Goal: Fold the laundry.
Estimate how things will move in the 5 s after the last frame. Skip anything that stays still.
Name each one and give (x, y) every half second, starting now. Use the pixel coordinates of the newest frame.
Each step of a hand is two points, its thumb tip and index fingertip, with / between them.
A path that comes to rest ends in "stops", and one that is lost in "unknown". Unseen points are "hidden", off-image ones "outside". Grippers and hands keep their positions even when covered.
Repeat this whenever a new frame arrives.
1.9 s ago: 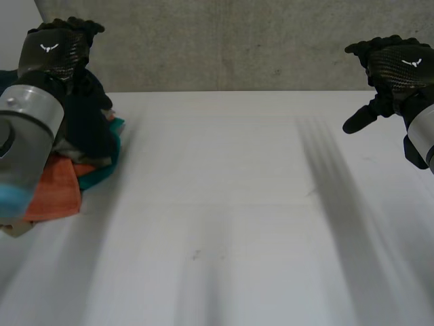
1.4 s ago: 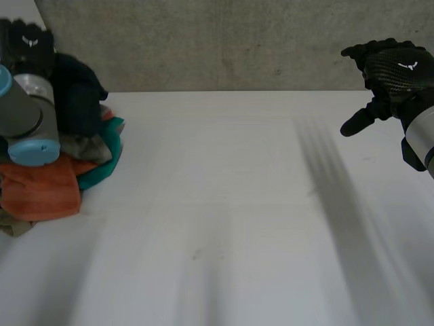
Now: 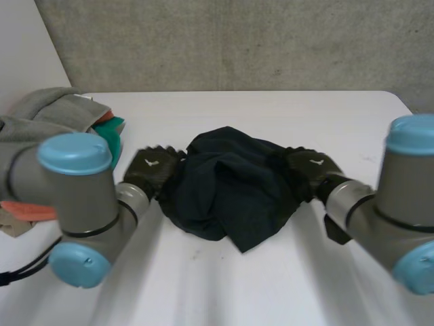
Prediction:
dark navy shorts: (229, 187) (246, 155) (255, 171) (256, 186) (255, 178) (257, 169) (256, 121) (234, 151) (250, 231) (252, 177) (255, 176)
left robot hand: (170, 197)/(184, 154) (167, 148)/(182, 122) (173, 145)/(187, 101) (172, 152)/(185, 103) (163, 145)/(173, 117) (162, 136)/(171, 121) (159, 82)/(168, 65) (163, 166)/(174, 146) (161, 278)/(171, 255) (193, 122)/(203, 102) (208, 127)/(223, 72)
right robot hand: (288, 200)/(270, 160) (315, 128)/(300, 106) (328, 125)/(310, 82) (332, 140)/(312, 90) (336, 135)/(319, 106) (346, 122)/(331, 107) (349, 75)/(337, 58) (312, 153)/(297, 134) (329, 275)/(313, 258) (327, 163)/(312, 146) (328, 207)/(310, 165)

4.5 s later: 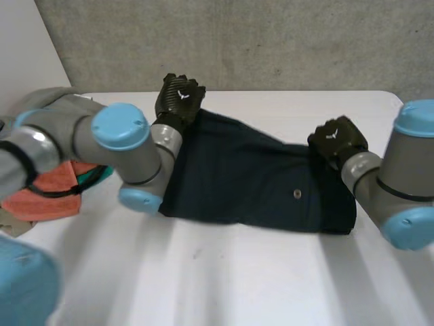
dark navy shorts: (252, 177) (255, 176) (257, 177) (258, 178) (259, 178) (269, 181) (273, 190) (261, 194) (261, 194) (261, 194) (302, 165)
left robot hand: (193, 122)/(203, 102) (208, 127)/(223, 72) (205, 142)/(223, 75) (194, 152)/(209, 85) (191, 154)/(204, 86) (194, 152)/(207, 81) (207, 138)/(222, 65) (230, 140)/(247, 74) (230, 173)/(249, 120) (261, 158)/(309, 105) (279, 166)/(333, 98)
right robot hand: (327, 163)/(312, 146) (328, 207)/(310, 165) (370, 211)/(350, 170) (373, 211)/(360, 167) (349, 214)/(342, 175) (317, 188)/(307, 168) (276, 165)/(259, 128) (294, 176)/(270, 115) (309, 182)/(285, 126) (314, 210)/(290, 159) (343, 177)/(331, 142)

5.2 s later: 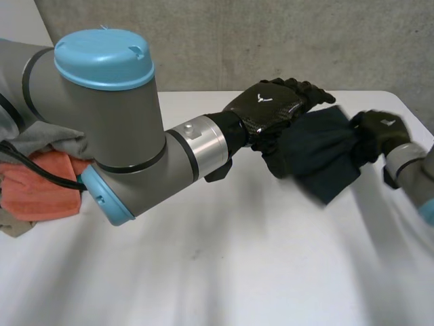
dark navy shorts: (322, 151) (406, 133) stops
grey towel: (53, 126) (53, 126) (53, 126) (54, 122) (144, 151) (234, 180) (270, 192) (279, 152) (287, 142) (291, 169) (266, 140)
left robot hand: (283, 175)/(334, 101) (279, 170)/(329, 92) (184, 92)/(191, 13) (46, 119)/(46, 92) (111, 130)/(124, 91) (176, 141)/(203, 89) (214, 173)/(245, 132) (181, 73)/(193, 60) (168, 51)/(177, 39) (186, 114)/(195, 96) (164, 83)/(171, 66)
right robot hand: (357, 156)/(351, 129) outside outside (347, 215)/(315, 158) (346, 223)/(317, 163) (345, 231)/(318, 168) (310, 259)/(288, 199) (331, 148)/(318, 116) (348, 86)/(337, 64) (354, 107)/(339, 86) (365, 111)/(355, 92)

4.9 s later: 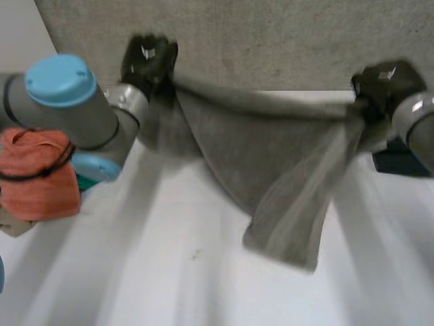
grey towel: (271, 153) (240, 82) (227, 167) (227, 177) (233, 177) (234, 175) (236, 171) (247, 165) (244, 179) (242, 193) (240, 198)
left robot hand: (166, 85)/(174, 68) (152, 78)/(158, 58) (145, 202)/(155, 147) (114, 234)/(128, 197) (103, 203)/(114, 185) (103, 176)/(112, 161) (90, 167)/(100, 150) (55, 164)/(69, 143) (74, 194)/(86, 175) (94, 225)/(104, 207) (105, 222)/(116, 195)
right robot hand: (366, 117)/(356, 98) (356, 85)/(348, 66) (334, 194)/(322, 173) (333, 199)/(321, 176) (356, 200)/(342, 167) (363, 226)/(350, 197) (373, 191)/(365, 176) (431, 147)/(427, 130) (420, 180)/(408, 162) (409, 212)/(390, 194) (399, 223)/(377, 199)

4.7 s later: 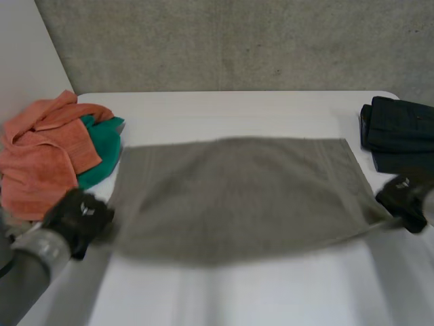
grey towel: (241, 198) (240, 199) (238, 199) (239, 199) (255, 200) (266, 204) (236, 213) (224, 217) (214, 220) stops
left robot hand: (100, 236)/(111, 219) (107, 214)/(119, 181) (114, 192)/(127, 143) (120, 176)/(135, 115) (123, 176)/(138, 114) (118, 163)/(130, 95) (129, 169)/(143, 101) (133, 165)/(147, 94) (145, 165)/(162, 93) (167, 171)/(189, 99) (189, 176)/(216, 104)
right robot hand: (405, 224)/(383, 205) (396, 222)/(374, 196) (386, 219)/(364, 187) (384, 214)/(364, 181) (386, 190)/(373, 174) (272, 171)/(252, 151) (269, 226)/(254, 208) (244, 231)/(228, 212) (203, 238)/(183, 212) (225, 245)/(199, 205) (247, 252)/(215, 198)

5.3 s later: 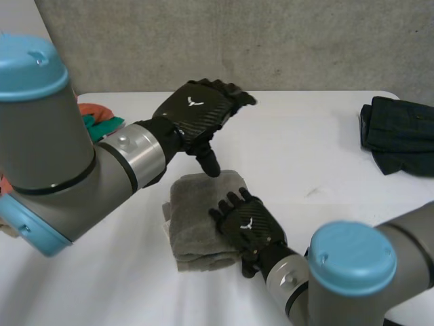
grey towel: (214, 221) (209, 216) (268, 132) (371, 126) (413, 124) stops
orange towel: (49, 155) (49, 155) (49, 155) (49, 155) (49, 155) (49, 155) (50, 153) (119, 144) (178, 207) (190, 223) (190, 223)
left robot hand: (214, 175)/(255, 102) (229, 194)/(274, 124) (229, 151)/(271, 75) (240, 154)/(283, 78) (260, 162)/(309, 83) (170, 65)/(159, 0) (49, 132)/(54, 109) (166, 89)/(176, 66) (196, 144)/(209, 85) (119, 217)/(141, 156) (86, 269)/(108, 209)
right robot hand: (248, 274)/(211, 213) (234, 243)/(216, 204) (286, 126)/(275, 98) (391, 138)/(387, 114) outside outside (336, 196)/(308, 139) (340, 192)/(313, 131) (344, 202)/(317, 141) (303, 234)/(267, 175) (264, 217)/(218, 186)

